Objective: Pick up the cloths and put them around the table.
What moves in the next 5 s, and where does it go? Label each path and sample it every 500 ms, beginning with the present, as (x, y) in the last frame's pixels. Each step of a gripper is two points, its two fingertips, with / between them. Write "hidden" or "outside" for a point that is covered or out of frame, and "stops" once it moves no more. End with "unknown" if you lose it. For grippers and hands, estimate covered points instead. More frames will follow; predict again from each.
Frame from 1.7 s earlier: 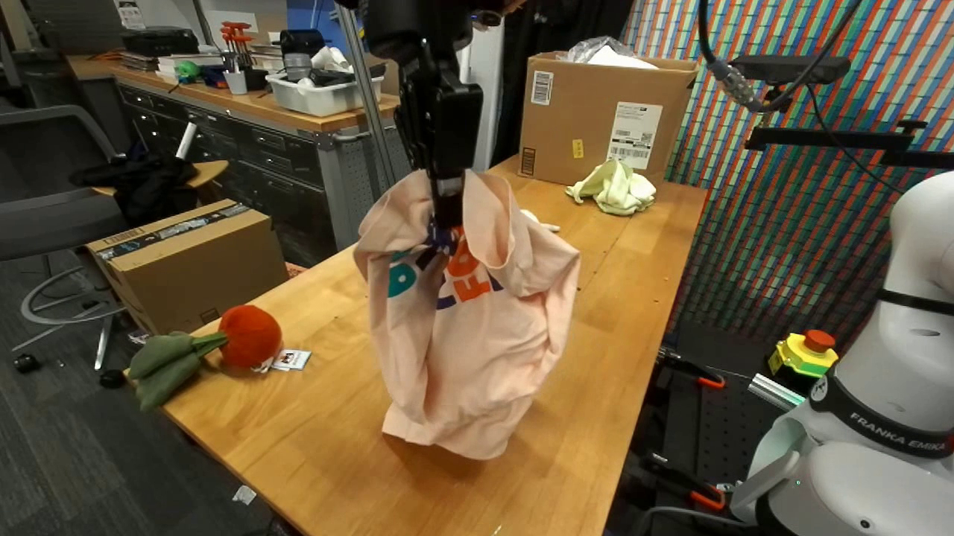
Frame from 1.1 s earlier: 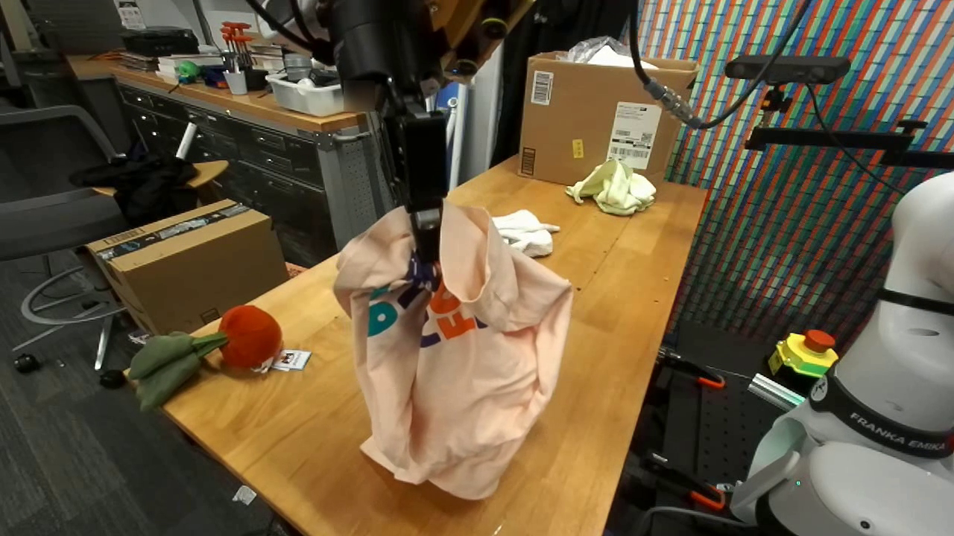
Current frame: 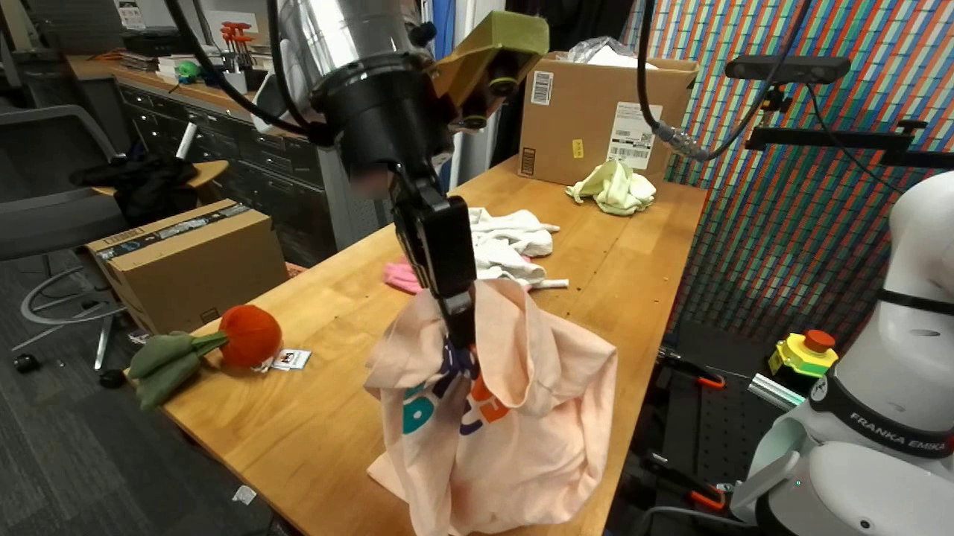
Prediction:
peach printed shirt: (493, 409) (488, 463) stops
gripper: (465, 335)/(469, 337) (424, 322)/(441, 341) (407, 248)/(421, 281) (427, 195)/(434, 230) (446, 167)/(445, 201) (468, 181)/(462, 212) (488, 206)/(469, 234) (495, 222)/(464, 243) (502, 239)/(463, 250) (512, 248)/(472, 256) (505, 253)/(476, 257)

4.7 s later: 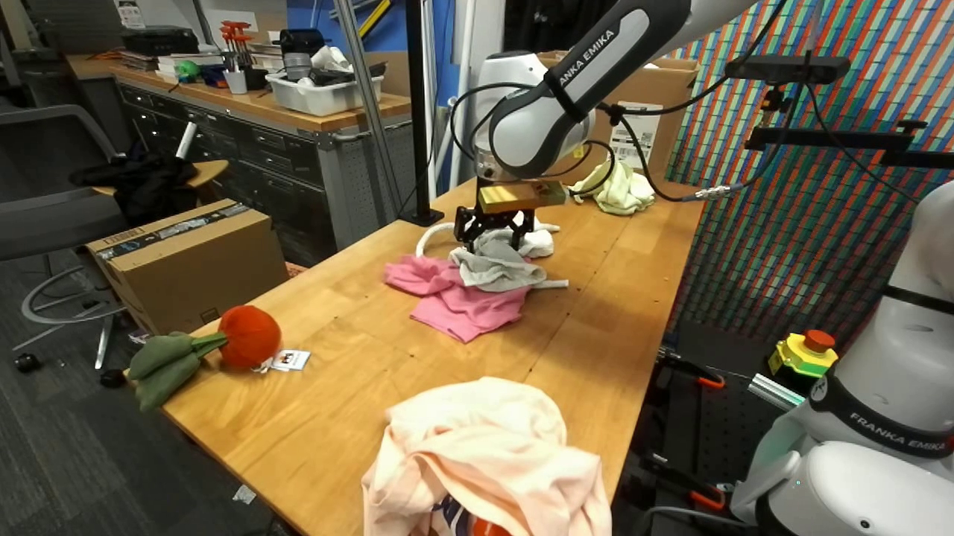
white cloth: (502, 250) (505, 251) (506, 252) (505, 245) (504, 208) (516, 177) (527, 146) (534, 131) (531, 124) (525, 116) (516, 125)
gripper: (513, 250)/(472, 257) (501, 253)/(479, 256) (493, 253)/(488, 253) (491, 245)/(487, 245) (498, 175)/(493, 176) (514, 107)/(510, 107) (526, 88)/(521, 88) (530, 85)/(526, 85) (524, 81)/(520, 82) (515, 74)/(512, 76) (494, 80)/(491, 82)

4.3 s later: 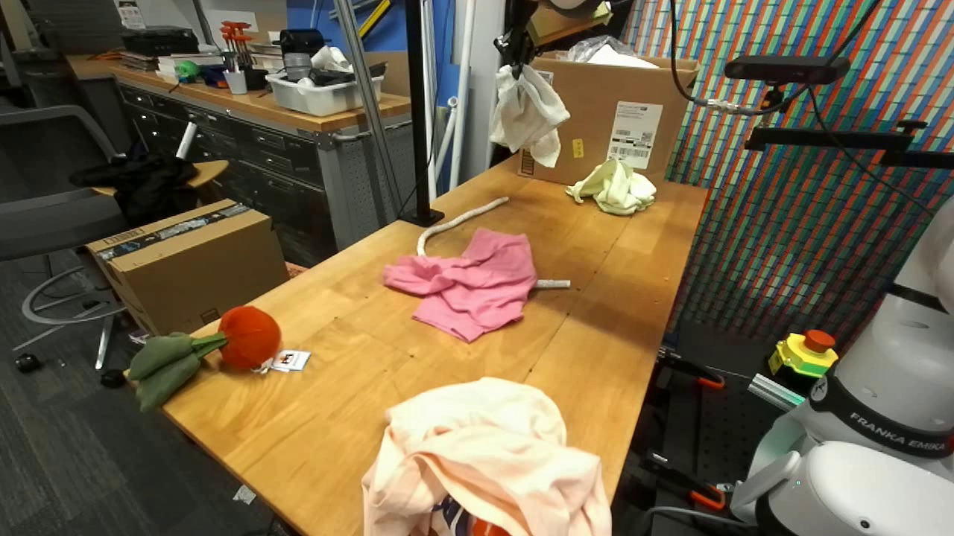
white cloth: (528, 113) (519, 122) (511, 131) (504, 139) (503, 155) (498, 185) stops
gripper: (520, 73)/(516, 75) (500, 79)/(497, 80) (492, 89)/(489, 90) (498, 106)/(495, 107) (504, 108)/(495, 112) (514, 104)/(491, 116) (504, 120)/(481, 134) (495, 158)/(474, 174) (502, 189)/(481, 204) (501, 213)/(474, 222) (510, 236)/(481, 243)

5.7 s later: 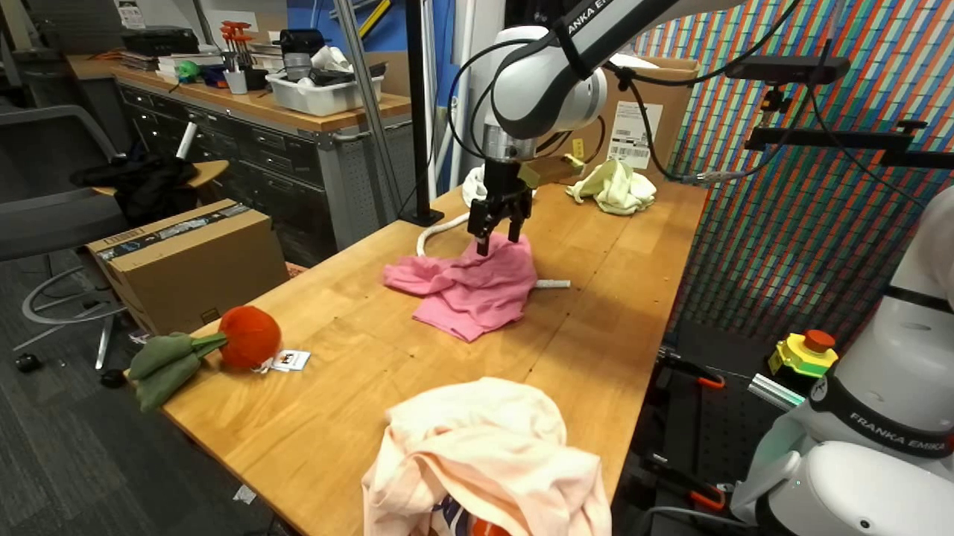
pink cloth: (468, 286) (468, 286) (468, 286) (469, 286) (471, 285) (476, 282) (479, 278) (488, 255) (511, 228) (542, 210) (573, 197)
gripper: (512, 241)/(484, 254) (516, 243)/(488, 258) (518, 250)/(489, 265) (520, 257)/(492, 273) (518, 258)/(494, 272) (508, 263)/(500, 268) (506, 260)/(502, 262) (506, 221)/(502, 223) (522, 177)/(518, 178) (548, 152)/(543, 153) (579, 133)/(575, 133)

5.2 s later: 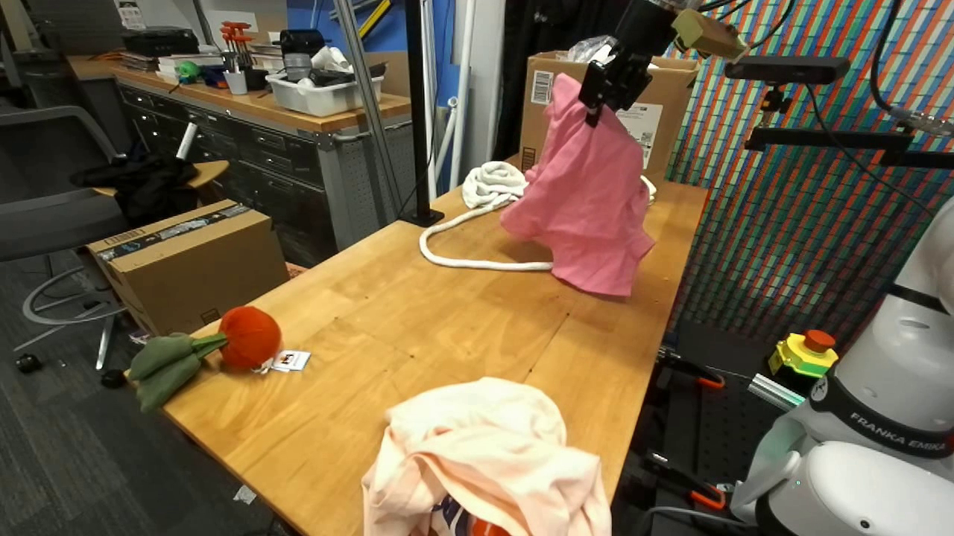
pink cloth: (586, 192) (615, 204) (634, 226) (631, 249) (625, 263) (623, 271) stops
gripper: (592, 127)/(587, 127) (622, 128)/(617, 128) (640, 164)/(635, 164) (620, 197)/(615, 199) (595, 226)/(590, 227) (596, 245)/(590, 247) (604, 233)/(578, 240) (590, 204)/(558, 217) (559, 196)/(532, 214) (538, 209)/(523, 232) (518, 216)/(514, 241)

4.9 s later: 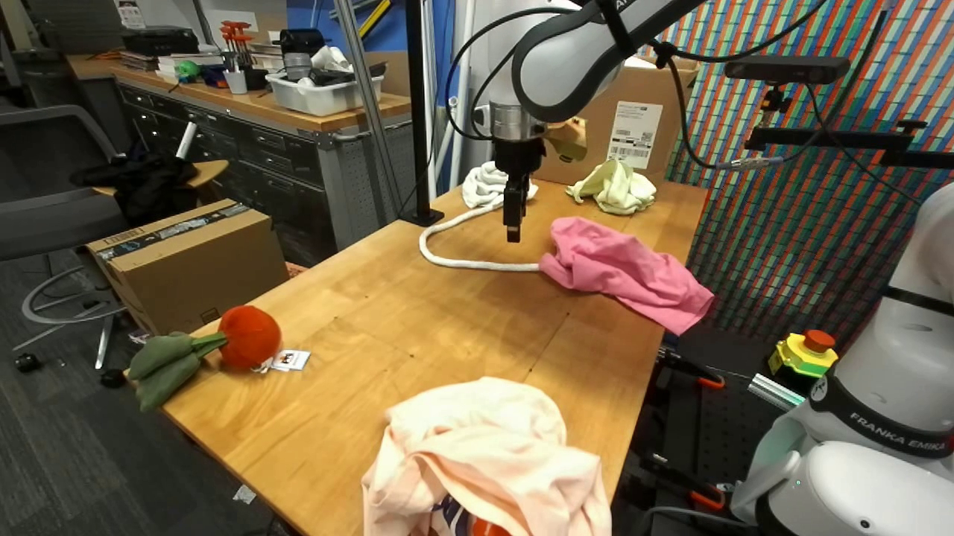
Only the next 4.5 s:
white rope: (479, 240) (479, 240) (479, 240) (479, 240) (479, 240) (478, 239) (478, 239) (477, 238) (471, 225) (464, 212)
gripper: (520, 215)/(515, 240) (515, 227)/(513, 251) (514, 238)/(511, 262) (514, 249)/(511, 272) (514, 256)/(512, 280) (513, 258)/(511, 282) (513, 259)/(511, 276) (512, 263)/(511, 266) (506, 256)/(506, 259) (482, 211)/(481, 214)

